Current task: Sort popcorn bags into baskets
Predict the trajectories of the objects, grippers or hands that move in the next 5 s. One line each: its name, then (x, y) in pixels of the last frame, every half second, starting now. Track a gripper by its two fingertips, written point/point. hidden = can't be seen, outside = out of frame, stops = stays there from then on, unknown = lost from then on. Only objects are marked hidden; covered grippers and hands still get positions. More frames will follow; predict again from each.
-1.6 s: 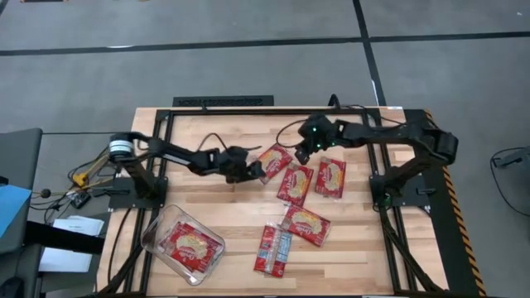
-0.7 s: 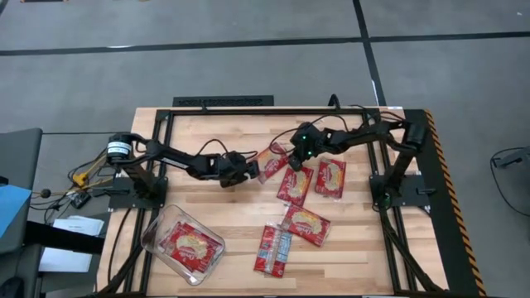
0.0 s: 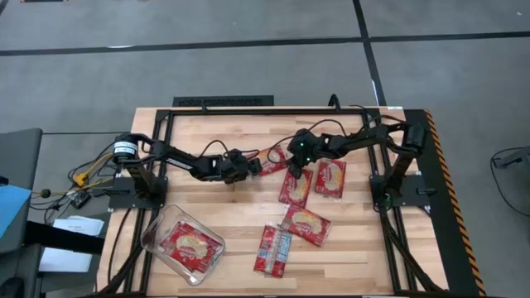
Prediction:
red popcorn bag: (267, 162) (261, 165) (254, 167) (247, 170) (218, 201) (197, 224) (190, 239) (192, 246) stops
robot's left gripper: (250, 170)/(261, 167) (254, 166)/(255, 166) (265, 165)/(265, 165) (250, 168)/(250, 168) (217, 207)/(217, 207) (196, 238)/(196, 238) (190, 244)/(190, 244) (188, 253)/(188, 253) (188, 240)/(189, 241) (216, 168)/(222, 171) (244, 164)/(245, 165)
robot's right gripper: (286, 164)/(287, 163) (285, 165)/(285, 164) (295, 149)/(295, 149) (305, 143)/(305, 142) (302, 151)/(302, 150) (299, 162)/(300, 161) (299, 169)/(299, 169) (299, 168)/(300, 168) (299, 168)/(300, 167) (316, 176)/(317, 174) (310, 192)/(310, 191)

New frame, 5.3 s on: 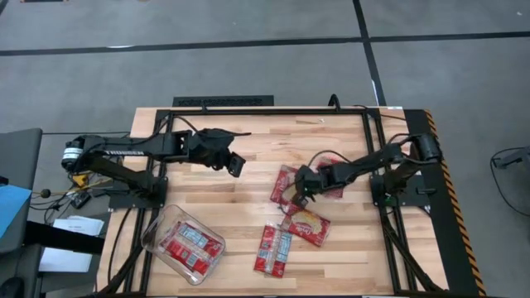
red popcorn bag: (287, 186) (280, 182) (278, 180) (278, 180) (277, 180) (274, 176) (275, 180) (276, 182) (275, 182) (273, 181) (268, 179)
robot's left gripper: (243, 159)/(245, 160) (247, 151)/(252, 156) (262, 160)/(265, 163) (259, 163)/(267, 169) (262, 161)/(270, 167) (261, 163)/(269, 169) (259, 169)/(266, 173) (262, 165)/(270, 169) (261, 163)/(269, 167) (264, 171)/(271, 174) (262, 177)/(268, 179)
robot's right gripper: (300, 188)/(301, 188) (279, 167)/(279, 167) (286, 189)/(287, 189) (285, 198)/(285, 198) (286, 196)/(286, 195) (283, 190)/(283, 189) (283, 192)/(284, 190) (284, 194)/(285, 192) (285, 197)/(286, 197) (284, 195)/(284, 194) (280, 188)/(281, 187)

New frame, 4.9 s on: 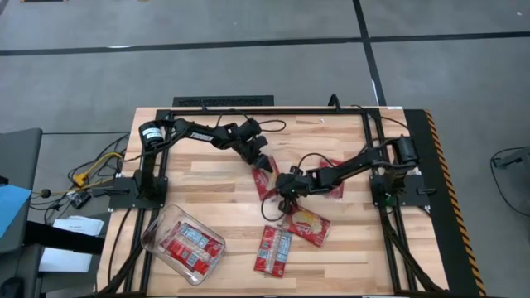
red popcorn bag: (267, 178) (270, 182) (245, 198) (197, 216) (192, 238) (190, 244) stops
red popcorn bag: (306, 224) (306, 224) (306, 224) (306, 224) (306, 224) (306, 224) (306, 224) (306, 224) (296, 219) (287, 203) (286, 203)
robot's left gripper: (262, 175)/(269, 178) (263, 180)/(265, 181) (246, 191)/(246, 191) (191, 214)/(191, 215) (184, 243)/(184, 243) (176, 241)/(183, 246) (162, 245)/(169, 238) (210, 214)/(216, 208) (245, 190)/(251, 183) (249, 187)/(259, 185) (250, 188)/(260, 188)
robot's right gripper: (280, 190)/(280, 189) (288, 185)/(289, 184) (308, 174)/(308, 173) (297, 186)/(298, 185) (295, 191)/(295, 190) (295, 191)/(295, 189) (298, 199)/(299, 197) (313, 225)/(313, 224) (304, 220)/(304, 219) (292, 200)/(293, 199) (280, 192)/(280, 192)

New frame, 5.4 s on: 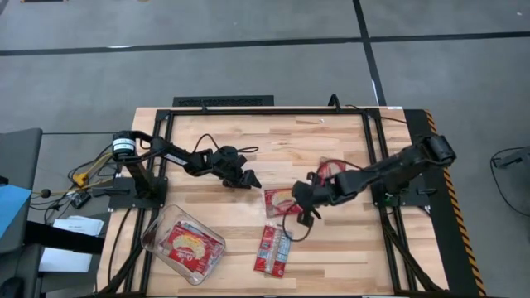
red popcorn bag: (286, 202) (282, 200) (272, 191) (271, 191) (264, 188) (265, 187) (238, 200) (203, 215) (176, 242) (183, 243) (189, 243)
robot's left gripper: (251, 188)/(260, 188) (251, 188)/(260, 189) (250, 188)/(260, 189) (251, 188)/(261, 189) (252, 187)/(261, 188) (255, 189)/(260, 189) (256, 198)/(256, 198) (196, 219)/(196, 219) (169, 241)/(170, 241) (173, 241)/(173, 242) (174, 240)/(178, 247)
robot's right gripper: (295, 203)/(295, 202) (289, 207)/(289, 206) (276, 189)/(276, 189) (284, 189)/(284, 189) (274, 195)/(275, 194) (270, 191)/(270, 190) (291, 177)/(291, 177) (298, 178)/(298, 177) (293, 185)/(293, 184) stops

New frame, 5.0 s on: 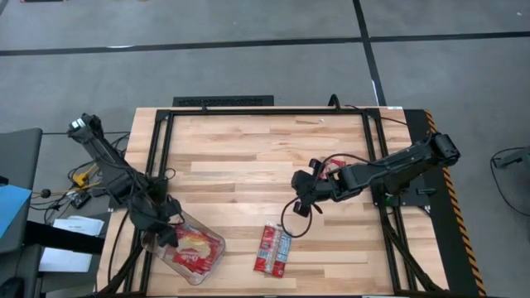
red popcorn bag with blue label: (272, 250) (272, 250) (272, 254) (266, 223) (264, 198) (263, 196) (259, 187) (261, 185) stops
robot's left gripper: (174, 240)/(178, 247) (183, 236)/(184, 235) (214, 202)/(216, 202) (226, 182)/(232, 185) (242, 173)/(248, 176) (242, 186)/(248, 189) (243, 185)/(249, 188) (240, 187)/(247, 190) (240, 188)/(248, 190) (243, 190)/(250, 192) (244, 189)/(251, 192)
robot's right gripper: (292, 188)/(293, 185) (278, 216)/(278, 215) (277, 244)/(277, 244) (266, 206)/(266, 205) (268, 202)/(268, 201) (265, 211)/(265, 211) (254, 190)/(254, 190) (260, 198)/(260, 197) (258, 202)/(258, 202) (255, 193)/(255, 193) (261, 198)/(261, 198)

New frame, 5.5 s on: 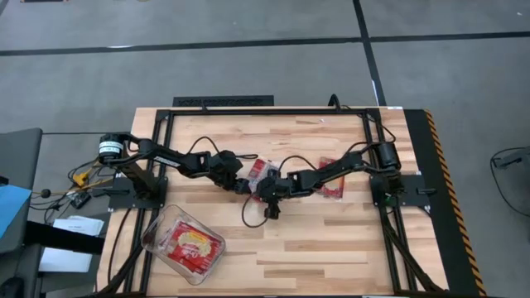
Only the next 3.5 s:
red popcorn bag with blue label: (262, 180) (263, 177) (267, 184) (233, 208) (189, 236) (178, 245) (174, 249) (181, 252)
robot's left gripper: (244, 188)/(251, 191) (247, 185)/(252, 187) (253, 188)/(254, 188) (233, 211)/(233, 211) (172, 232)/(172, 232) (157, 236)/(157, 236) (158, 239)/(158, 239) (167, 240)/(167, 240)
robot's right gripper: (259, 196)/(259, 196) (257, 194)/(257, 194) (269, 191)/(269, 191) (300, 172)/(300, 172) (296, 178)/(297, 177) (291, 184)/(292, 184) (290, 179)/(291, 178) (290, 177)/(290, 176)

